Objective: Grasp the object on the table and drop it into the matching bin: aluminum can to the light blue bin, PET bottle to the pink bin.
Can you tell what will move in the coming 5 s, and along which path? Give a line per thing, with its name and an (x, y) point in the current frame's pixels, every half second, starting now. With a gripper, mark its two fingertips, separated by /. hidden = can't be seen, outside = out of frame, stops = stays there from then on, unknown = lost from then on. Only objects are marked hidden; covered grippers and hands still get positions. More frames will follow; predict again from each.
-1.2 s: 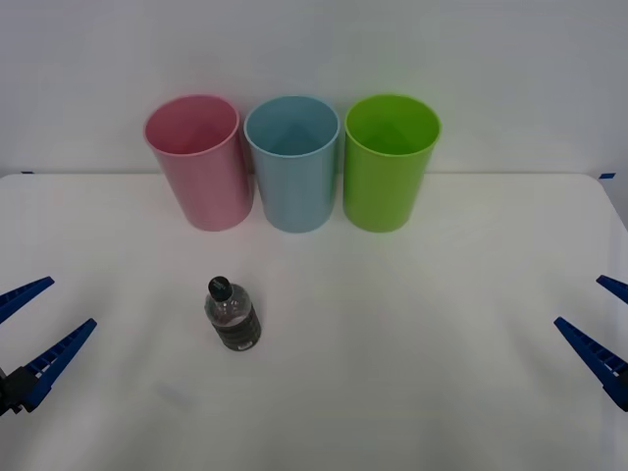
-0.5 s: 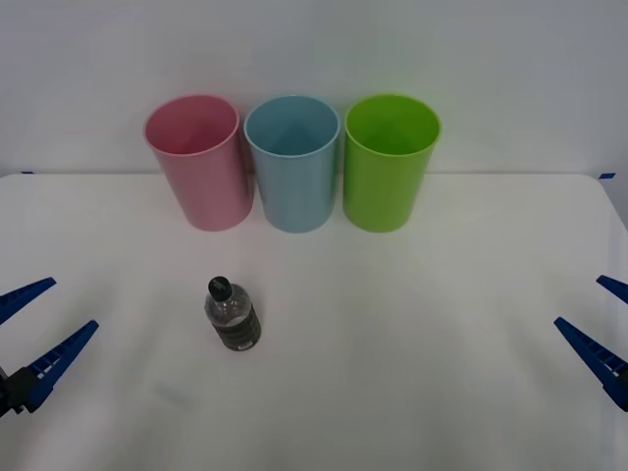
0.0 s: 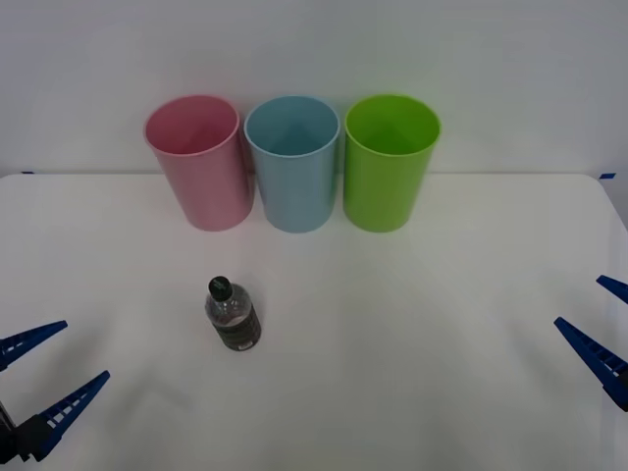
clear PET bottle with black cap and label: (233, 316) (233, 316) (233, 316) (233, 316) (233, 316) (233, 316) (233, 316) (232, 316) (232, 317) (208, 308) (153, 268)
robot's left gripper: (105, 375)/(66, 328) (139, 387)/(101, 342) (178, 377)/(137, 335) (205, 362)/(164, 322) (229, 349)/(187, 312) (251, 337)/(208, 302) (266, 330)/(222, 297) (270, 324)/(229, 293) (252, 311)/(242, 304) (232, 305)/(223, 298) (170, 261)/(160, 256)

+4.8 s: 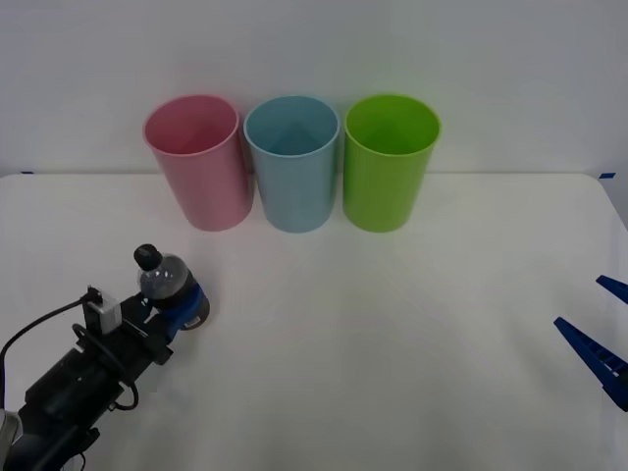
clear PET bottle with black cap and label: (174, 289) (123, 236) (115, 168) (109, 99) (139, 71) (167, 69) (186, 114) (204, 157) (209, 168) stops
robot's left gripper: (191, 279)/(181, 274) (147, 227)/(137, 223) (134, 153)/(124, 151) (136, 91)/(124, 90) (165, 60)/(153, 59) (180, 50)/(168, 48) (199, 52)/(162, 47) (211, 59)/(157, 52) (199, 83)/(149, 77) (169, 123)/(119, 115) (138, 193)/(93, 174)

